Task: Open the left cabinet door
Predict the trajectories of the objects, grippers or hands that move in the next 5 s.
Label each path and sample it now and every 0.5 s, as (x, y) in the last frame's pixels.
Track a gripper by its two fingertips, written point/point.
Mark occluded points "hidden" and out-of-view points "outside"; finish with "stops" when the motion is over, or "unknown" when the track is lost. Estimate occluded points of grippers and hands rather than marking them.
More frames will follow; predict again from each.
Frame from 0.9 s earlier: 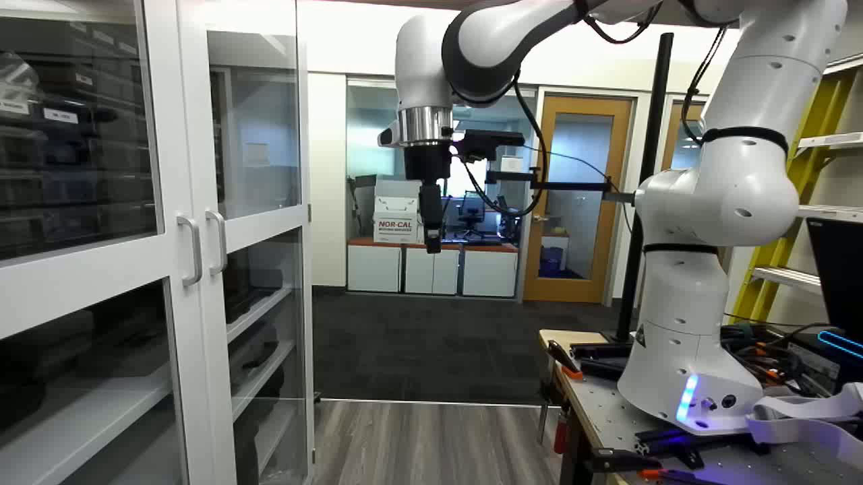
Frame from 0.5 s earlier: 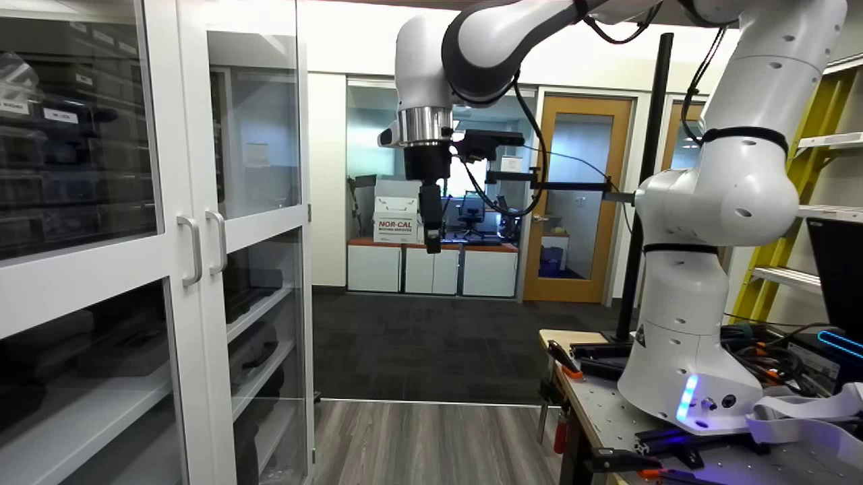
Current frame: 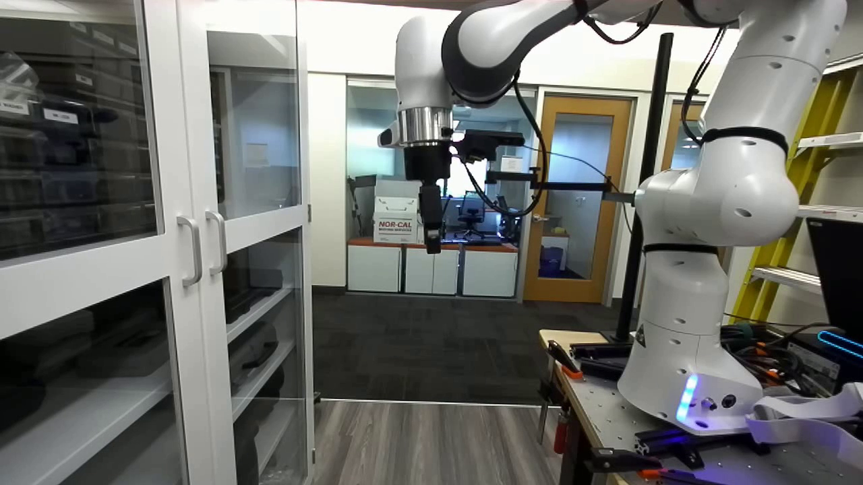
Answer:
gripper: (430, 244)/(433, 252) (418, 240)/(421, 250) (383, 223)/(378, 232) (351, 214)/(336, 220) (323, 224)/(304, 232) (323, 226)/(304, 234) (319, 231)/(299, 240) (295, 228)/(272, 237) (263, 228)/(238, 238) (230, 228)/(202, 240) (209, 226)/(178, 238)

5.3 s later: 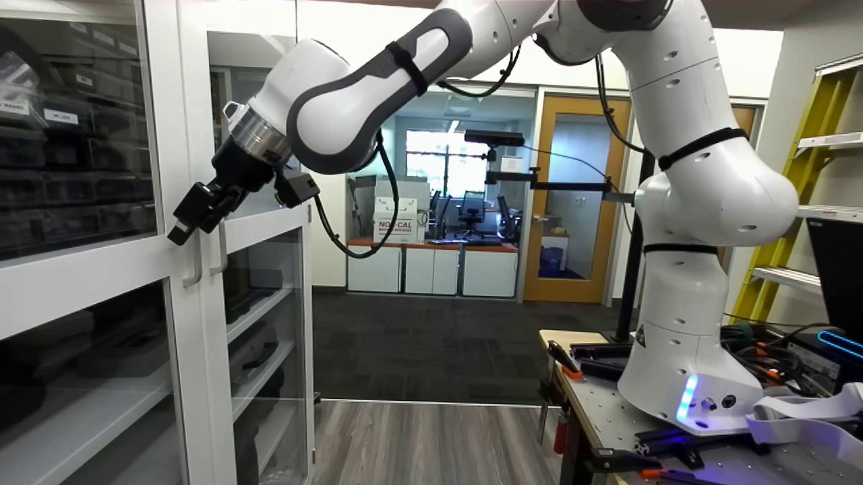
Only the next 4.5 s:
white-framed glass cabinet door: (98, 251) (98, 251) (98, 251) (100, 251) (111, 250) (134, 248) (157, 246) (167, 245) stops
gripper: (203, 228)/(175, 239) (197, 232)/(185, 238) (193, 235)/(187, 237) (195, 234)/(190, 236) (210, 235)/(205, 237) (270, 240)/(266, 242) (310, 245)/(307, 247) (337, 249)/(334, 252) (349, 245)/(346, 250) (364, 218)/(358, 230)

